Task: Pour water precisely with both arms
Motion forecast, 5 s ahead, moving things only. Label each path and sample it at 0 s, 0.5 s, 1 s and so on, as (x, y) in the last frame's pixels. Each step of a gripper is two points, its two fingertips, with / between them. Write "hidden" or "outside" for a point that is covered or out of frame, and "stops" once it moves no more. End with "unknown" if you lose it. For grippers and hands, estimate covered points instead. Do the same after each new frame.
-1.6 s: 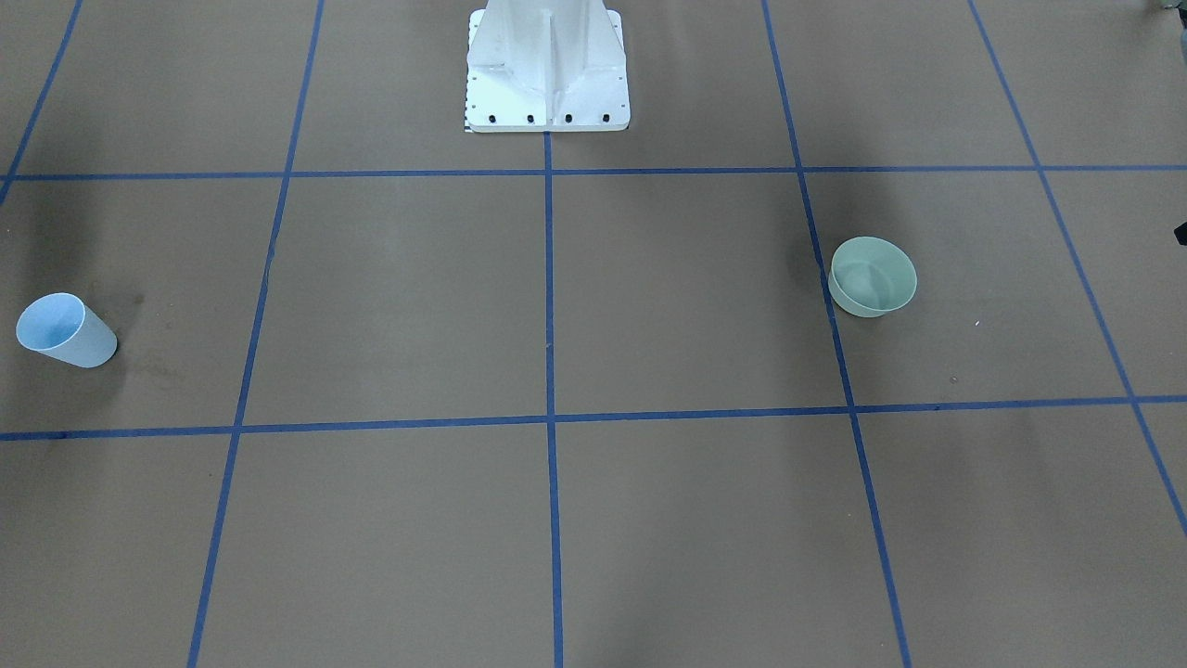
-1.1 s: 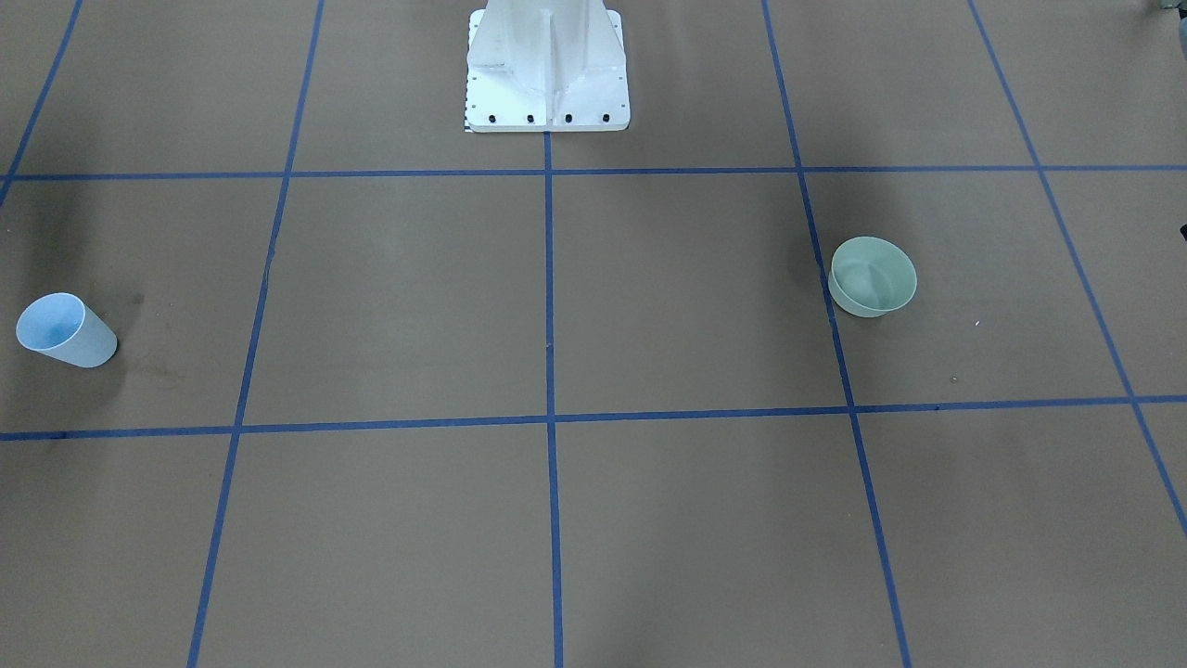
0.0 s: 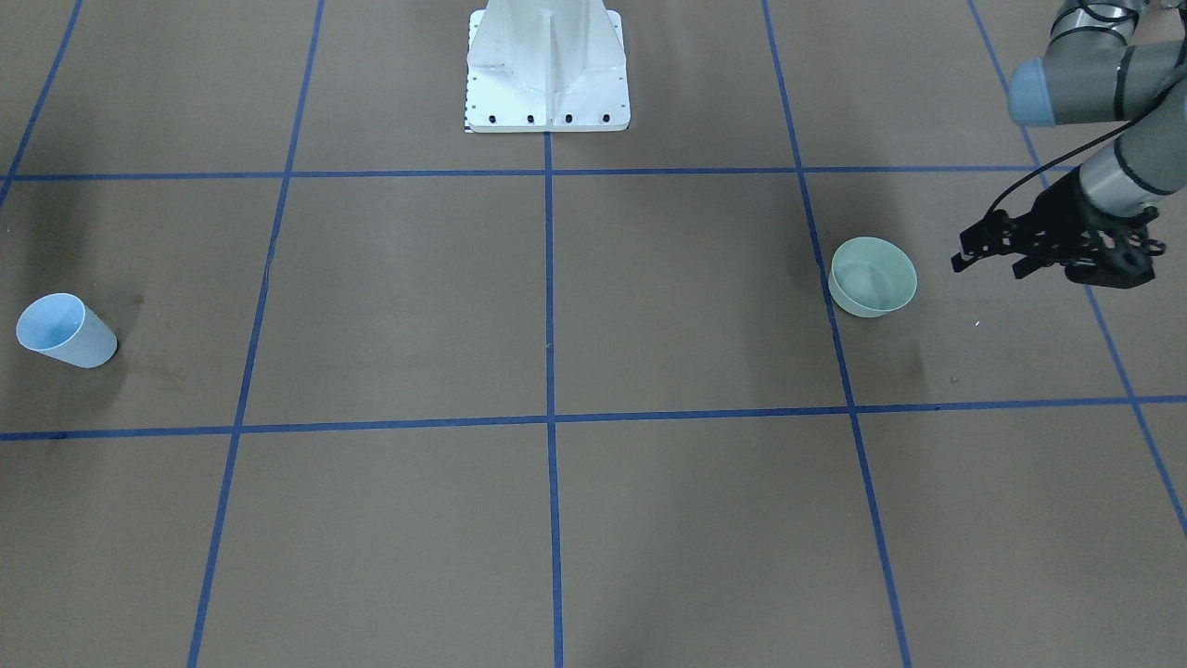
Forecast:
pale green bowl: (872, 276) (872, 276) (872, 276) (871, 277) (761, 286) (651, 295) (543, 304) (537, 306) (541, 309) (547, 311) (551, 314)
robot's left gripper: (1009, 274)/(952, 267) (945, 281)/(888, 276) (930, 281)/(878, 276) (910, 286)/(879, 283) (842, 290)/(840, 290) (688, 284)/(686, 284) (582, 304)/(580, 304) (575, 304)/(574, 304) (582, 307)/(580, 307) (594, 309)/(580, 310) (643, 295)/(589, 297)

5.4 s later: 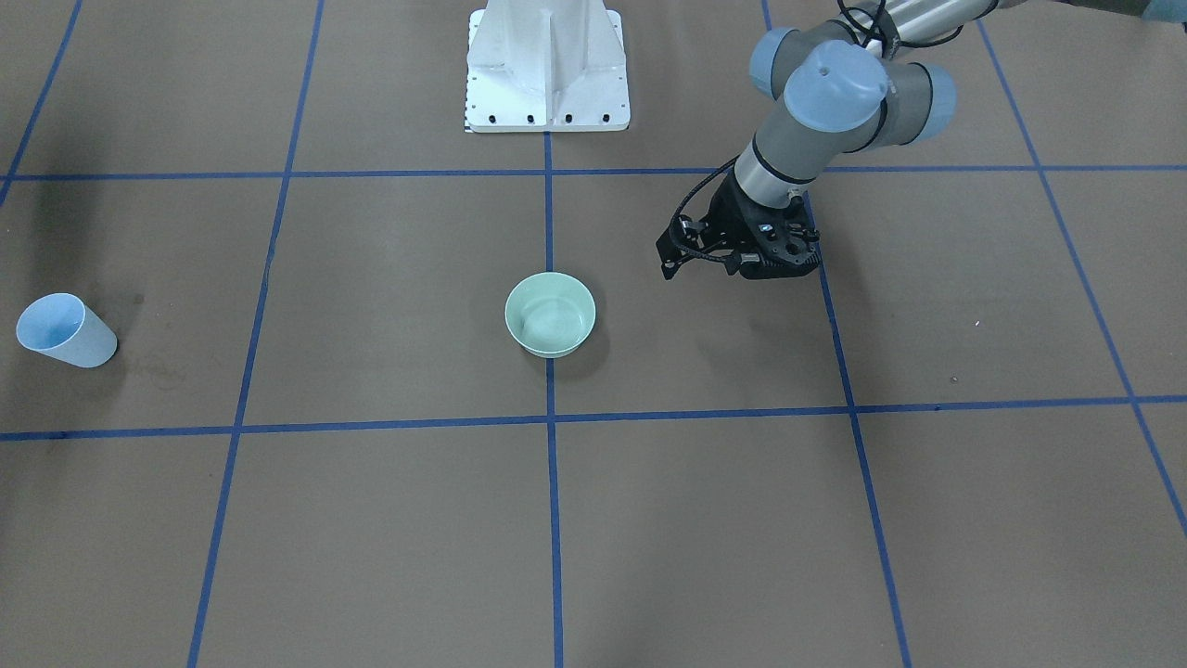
light blue cup: (67, 330) (67, 330) (67, 330) (67, 330) (67, 330) (66, 333) (64, 336) (64, 338) (69, 338) (74, 338) (123, 344)
robot's right gripper: outside (13, 231)/outside (33, 245)/outside (49, 268)/outside (84, 295)/(16, 334) (96, 317)/(27, 354) (92, 323)/(24, 359) (95, 326)/(27, 363) (100, 325)/(34, 362) (104, 328)/(48, 360) (117, 337)/(67, 367)

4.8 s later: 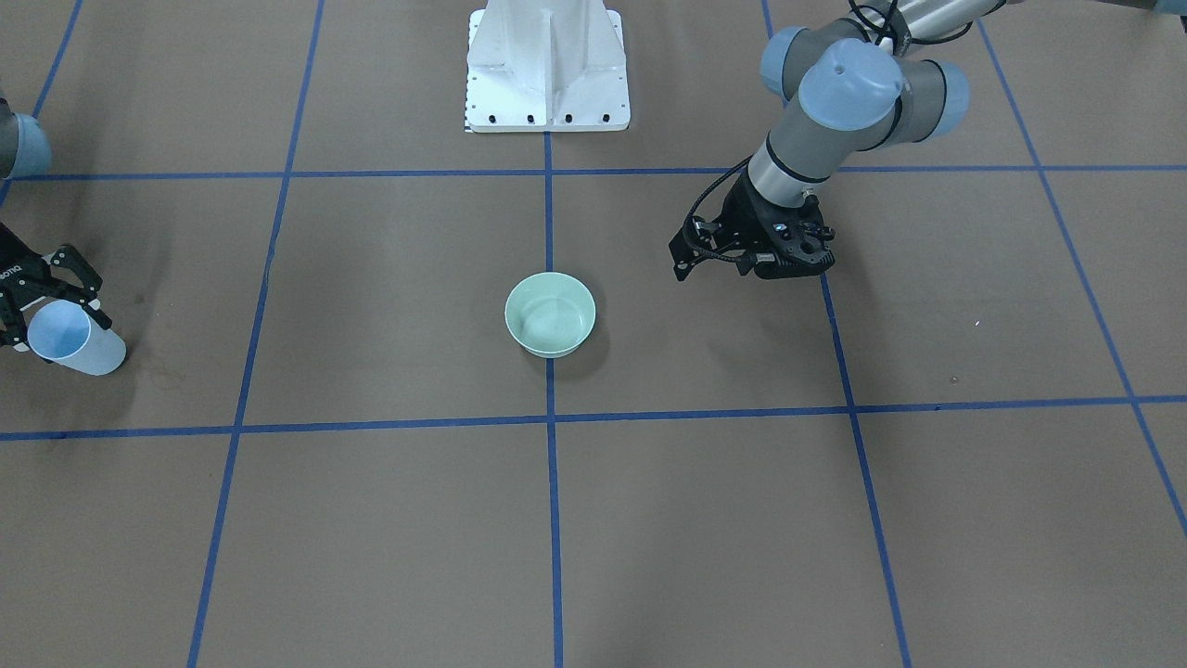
light blue cup: (76, 338) (174, 351) (272, 365) (376, 337) (481, 300) (486, 299) (481, 302) (482, 299) (484, 294) (483, 289) (484, 283)
robot's left gripper: (736, 273)/(678, 277) (736, 272)/(678, 276) (776, 287)/(717, 289) (827, 306)/(767, 307) (843, 316)/(782, 317) (845, 318)/(784, 319) (845, 320)/(785, 322) (848, 322)/(788, 325) (852, 323)/(792, 326) stops
robot's right gripper: (107, 331)/(56, 361) (139, 358)/(87, 388) (288, 370)/(233, 399) (460, 313)/(413, 335) (506, 289)/(469, 307) (505, 299)/(484, 315) (492, 298)/(485, 312) (488, 293)/(489, 307) (487, 291)/(493, 302) (485, 288)/(498, 297) (482, 284)/(499, 291)

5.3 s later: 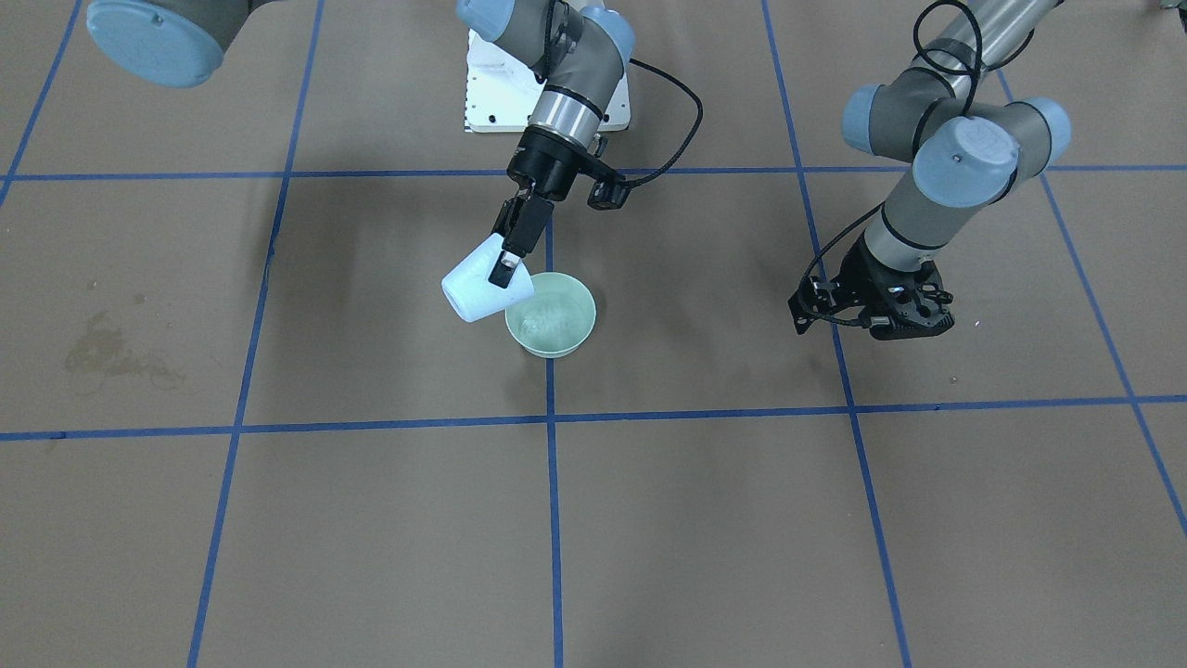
light blue cup: (486, 280) (421, 284) (276, 305) (124, 328) (59, 328) stops
robot's left gripper: (858, 325)/(798, 329) (854, 326)/(794, 330) (845, 321)/(784, 322) (838, 309)/(776, 308) (836, 302)/(774, 300) (834, 302)/(772, 299) (834, 302)/(772, 299) (834, 302)/(772, 299) (833, 301)/(771, 298) (833, 301)/(771, 299) (782, 293)/(719, 294)
robot's right gripper: (487, 282)/(498, 285) (440, 279)/(419, 284) (342, 295)/(291, 309) (169, 329)/(104, 348) (83, 328)/(23, 343) (62, 329)/outside (90, 323)/(21, 340) (93, 319)/(24, 337) (62, 315)/outside outside outside

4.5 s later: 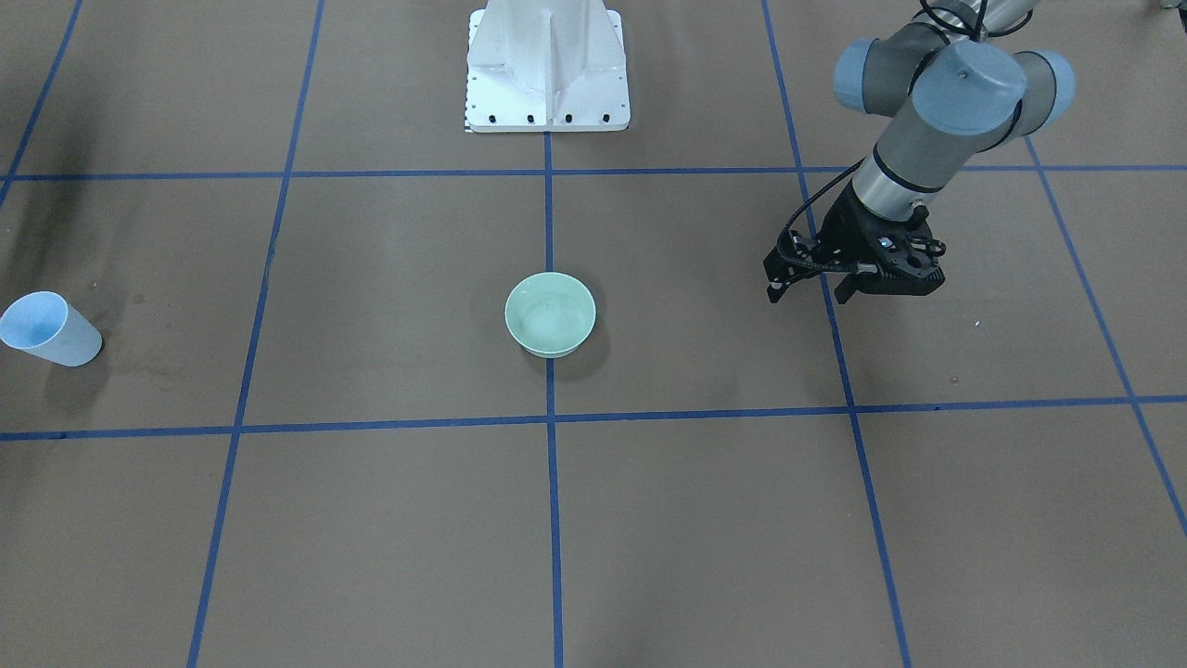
pale green bowl: (551, 314) (551, 314) (551, 314) (551, 314) (551, 314) (551, 313) (599, 310) (764, 302) (916, 294) (967, 282) (973, 287)
robot's left gripper: (833, 301)/(771, 299) (785, 294)/(722, 295) (662, 299)/(597, 302) (629, 301)/(572, 305) (614, 306)/(572, 308) (590, 312)/(587, 312) (619, 312)/(617, 312) (797, 313)/(795, 313) (955, 300)/(954, 300) (1001, 292)/(1000, 292) (1019, 296)/(1003, 292)

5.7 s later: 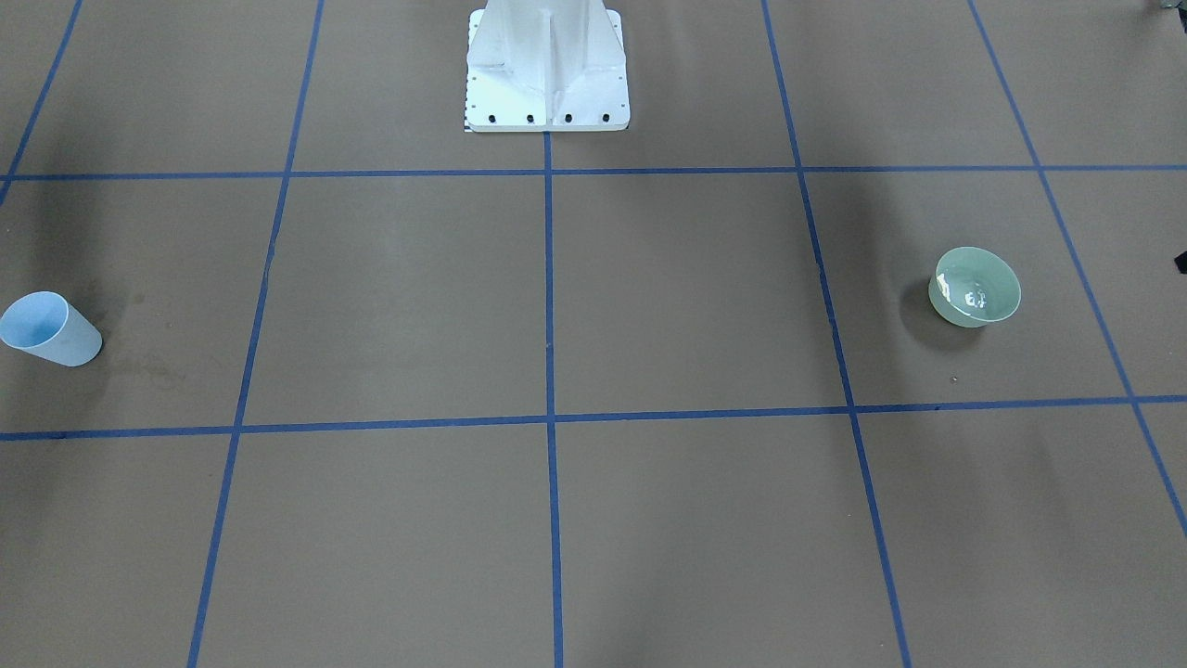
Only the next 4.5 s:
robot's left gripper: outside/(1174, 269) outside outside outside outside/(1167, 220) outside/(1172, 221) outside/(1179, 223) outside/(1153, 217) outside/(1177, 214) outside

